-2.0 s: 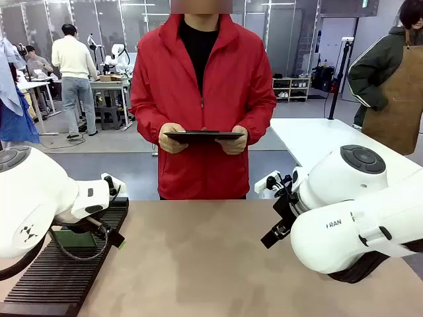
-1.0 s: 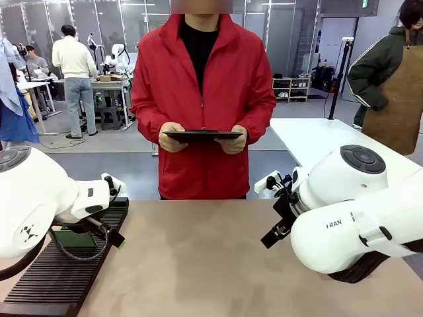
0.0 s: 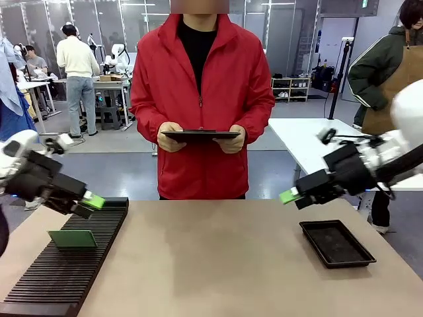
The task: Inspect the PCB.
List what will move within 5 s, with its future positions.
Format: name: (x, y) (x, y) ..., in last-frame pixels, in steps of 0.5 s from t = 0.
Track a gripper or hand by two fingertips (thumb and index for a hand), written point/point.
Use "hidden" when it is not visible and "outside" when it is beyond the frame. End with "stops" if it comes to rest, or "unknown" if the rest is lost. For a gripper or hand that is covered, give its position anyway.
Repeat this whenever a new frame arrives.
robot's left gripper: (103, 207)/(93, 215) (27, 203)/(36, 220) outside outside outside outside outside outside (19, 231)/(22, 204) (23, 238)/(30, 209) (22, 239)/(30, 210)
robot's right gripper: (295, 206)/(281, 200) (353, 223)/(349, 199) outside outside stops

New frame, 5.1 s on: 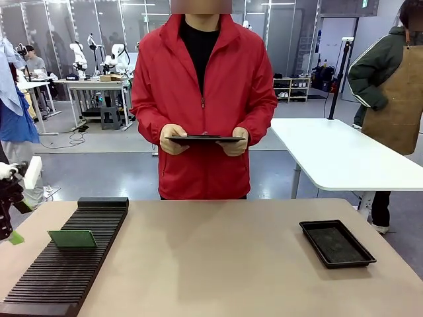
green circuit board: (73, 239) (73, 239) (73, 239) (73, 239) (73, 239) (73, 239) (73, 239) (71, 233) (68, 223) (71, 224) (81, 216)
robot's left gripper: (20, 242)/(30, 213) (32, 252)/(46, 223) (42, 248)/(54, 221) (48, 248)/(60, 223) (53, 248)/(63, 229) (57, 242)/(59, 238) (58, 240)/(58, 240) (56, 236)/(56, 235) (51, 230)/(51, 229) (53, 234)/(53, 233) (64, 231)/(64, 231)

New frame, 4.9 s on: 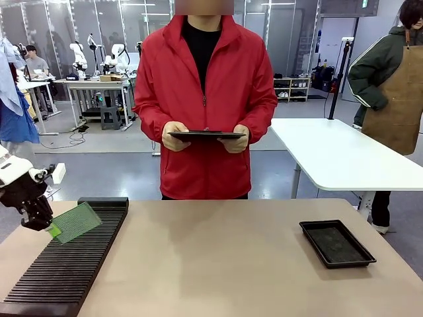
green circuit board: (74, 223) (109, 192) (122, 187) (131, 182) (131, 178) (131, 175) stops
clipboard with paper: (206, 135) (207, 135) (207, 136) (208, 137) (208, 137) (208, 138) (209, 139) (211, 142) (213, 144) (216, 142) (220, 139)
hand on the left: (188, 131)/(192, 143) (189, 131)/(192, 143) (189, 132)/(192, 143) (190, 133)/(192, 143) (189, 133)/(192, 143) (189, 134)/(192, 143) (188, 136)/(192, 145) (188, 138)/(193, 148) (188, 140)/(193, 151) (172, 148)/(180, 158) (144, 158)/(158, 167)
hand on the right: (234, 132)/(217, 139) (234, 132)/(218, 139) (233, 132)/(218, 140) (231, 133)/(219, 140) (230, 134)/(219, 141) (230, 136)/(220, 142) (230, 137)/(222, 144) (232, 138)/(226, 147) (234, 139)/(230, 150) (236, 138)/(232, 149) (238, 135)/(233, 145)
robot's left gripper: (57, 233)/(58, 233) (101, 208)/(101, 208) (124, 195)/(124, 195) (130, 195)/(130, 196) (129, 195)/(129, 195) (127, 180)/(128, 181) (132, 181)/(133, 182) stops

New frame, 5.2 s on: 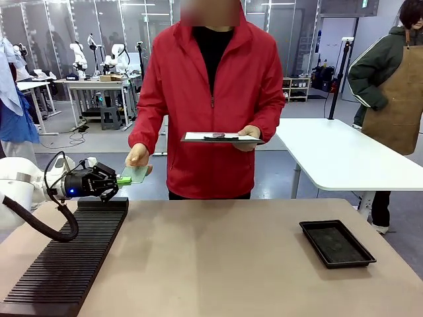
green circuit board: (133, 175) (133, 175) (133, 175) (133, 175) (132, 175) (139, 164) (161, 139) (192, 107) (201, 108) (204, 115) (208, 117)
clipboard with paper: (221, 137) (209, 141) (202, 142) (199, 142) (197, 140) (202, 144) (208, 149) (209, 146) stops
hand on the left: (133, 162)/(149, 171) (133, 166)/(146, 178) (133, 169)/(141, 176) (133, 169)/(141, 176) (134, 168)/(141, 175) (141, 158)/(147, 166) (158, 133)/(161, 142) (180, 104)/(180, 109) (188, 106)/(191, 112) (190, 112)/(194, 117) (191, 106)/(196, 115)
hand on the right: (239, 133)/(233, 143) (227, 135)/(225, 147) (218, 136)/(217, 148) (217, 135)/(214, 148) (218, 135)/(215, 147) (223, 137)/(223, 149) (228, 140)/(229, 152) (229, 139)/(229, 152) stops
robot's left gripper: (132, 181)/(132, 182) (132, 181)/(132, 182) (132, 181)/(132, 182) (132, 181)/(132, 182) (131, 178)/(132, 185) (127, 172)/(131, 191) (125, 170)/(130, 194) (124, 169)/(129, 194) (124, 169)/(129, 194) (124, 169)/(129, 194) (92, 171)/(99, 198)

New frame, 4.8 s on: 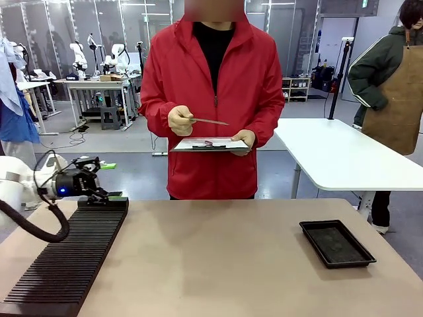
green circuit board: (208, 121) (209, 111) (212, 109) (214, 109) (215, 109) (217, 104) (235, 100) (247, 118) (246, 134) (242, 139) (244, 141)
clipboard with paper: (211, 144) (211, 144) (211, 144) (211, 143) (212, 142) (217, 143) (227, 143) (234, 146) (231, 148) (227, 151) (232, 151)
hand on the left: (193, 117)/(196, 122) (189, 89)/(196, 104) (196, 110)/(201, 116) (197, 108)/(201, 115) (197, 107)/(202, 114) (205, 107)/(212, 110) (224, 107)/(239, 110) (240, 120)/(249, 125) (242, 129)/(240, 139) (239, 133)/(233, 145) (242, 136)/(237, 146)
hand on the right: (232, 139)/(231, 151) (233, 139)/(231, 151) (234, 139)/(232, 151) (234, 138)/(232, 151) (234, 137)/(232, 150) (238, 137)/(235, 150) (245, 138)/(241, 150) (249, 140)/(243, 151) (244, 142)/(238, 153) (241, 144)/(234, 154) (247, 144)/(241, 154)
robot's left gripper: (114, 168)/(120, 193) (54, 181)/(64, 210) outside/(2, 230) outside stops

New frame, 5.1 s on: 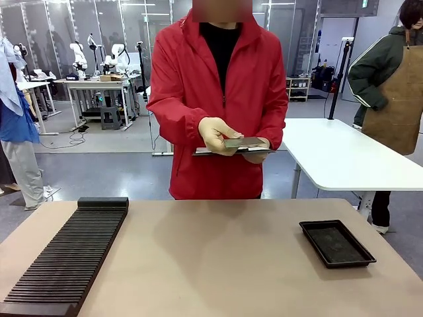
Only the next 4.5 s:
robot's right gripper: outside (382, 201)/(391, 155) (331, 176)/(335, 129) (290, 173)/(288, 128) (272, 162)/(270, 119) (255, 161)/(252, 121) (246, 151)/(245, 131) (244, 142)/(244, 141) stops

